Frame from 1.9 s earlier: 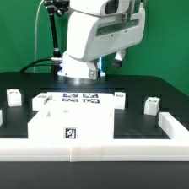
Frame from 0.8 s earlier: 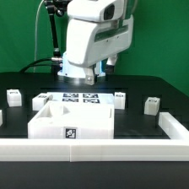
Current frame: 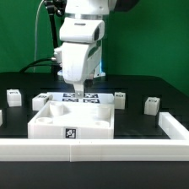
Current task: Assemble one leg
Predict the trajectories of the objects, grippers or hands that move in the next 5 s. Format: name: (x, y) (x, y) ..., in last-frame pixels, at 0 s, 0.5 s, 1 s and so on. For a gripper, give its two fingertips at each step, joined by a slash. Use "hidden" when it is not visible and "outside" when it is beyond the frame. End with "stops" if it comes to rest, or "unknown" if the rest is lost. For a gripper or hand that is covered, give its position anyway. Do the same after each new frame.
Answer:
white square tabletop: (75, 120) (75, 120) (75, 120) (71, 120) (70, 120) (76, 121) (86, 123) (116, 126) (131, 129) (133, 129) (133, 129)
gripper: (80, 96)/(87, 87) (79, 110)/(84, 101) (81, 117)/(86, 107) (83, 113)/(84, 110) (83, 112)/(84, 111) (86, 112)/(86, 112) (91, 114)/(91, 113) (112, 116)/(111, 115) (126, 119)/(125, 118) (126, 120)/(126, 118) (129, 124)/(123, 114)

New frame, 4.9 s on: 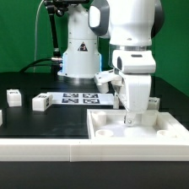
gripper: (129, 124)/(123, 115) (129, 124)/(123, 114) (132, 103)/(127, 95) (129, 100)/(132, 93) (126, 100)/(146, 96) (130, 102)/(155, 99) (138, 100)/(165, 99) (138, 100)/(166, 100) (134, 100)/(161, 100) (137, 98)/(164, 99) (137, 102)/(164, 104)

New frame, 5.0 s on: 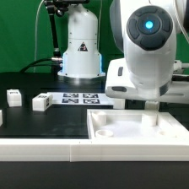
white table leg with tags: (152, 106) (151, 106) (149, 106) (150, 105) (151, 98) (152, 92) (153, 87) (154, 89) (155, 92) (154, 92) (149, 103)
gripper: (137, 102)/(164, 104) (137, 106)/(163, 108) (144, 107)/(155, 108) (144, 107)/(155, 108) (143, 85)/(155, 85) (147, 86)/(160, 86) (146, 88)/(159, 87) (147, 88)/(160, 85) (147, 91)/(160, 90) (148, 90)/(161, 88) (143, 98)/(156, 98)

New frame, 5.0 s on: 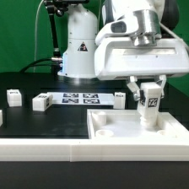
white table leg with tags: (149, 103) (154, 102) (160, 101) (167, 104) (170, 110) (170, 114) (170, 116) stops
gripper: (143, 98)/(156, 98) (151, 97)/(164, 96) (153, 94)/(168, 93) (161, 100)/(176, 98) (163, 106)/(177, 104) (163, 110)/(177, 109) (154, 113)/(185, 110) (154, 113)/(185, 110) (155, 100)/(187, 97) (155, 106)/(187, 100) (153, 105)/(185, 96)

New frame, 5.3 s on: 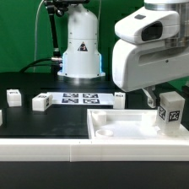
white table leg with tags: (170, 116) (171, 114) (170, 115) (164, 113) (166, 113) (168, 113) (167, 114) stops
gripper: (158, 105)/(184, 97) (162, 104)/(177, 100) (161, 104)/(177, 101) (156, 100)/(172, 99) (165, 100)/(180, 101) (167, 101)/(186, 103) (155, 104)/outside (151, 106)/(187, 103) (151, 106)/(185, 100) (149, 111)/(179, 104) (158, 109)/(171, 106)

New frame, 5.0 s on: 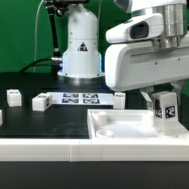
gripper: (158, 109)/(171, 106) (157, 109)/(173, 107) (161, 108)/(177, 108) (163, 108)/(177, 109) (151, 107)/(186, 109) (154, 107)/outside (151, 108)/(183, 105) (151, 107)/(178, 102) (158, 106)/(171, 104) (159, 106)/(173, 104) (159, 106)/(176, 106)

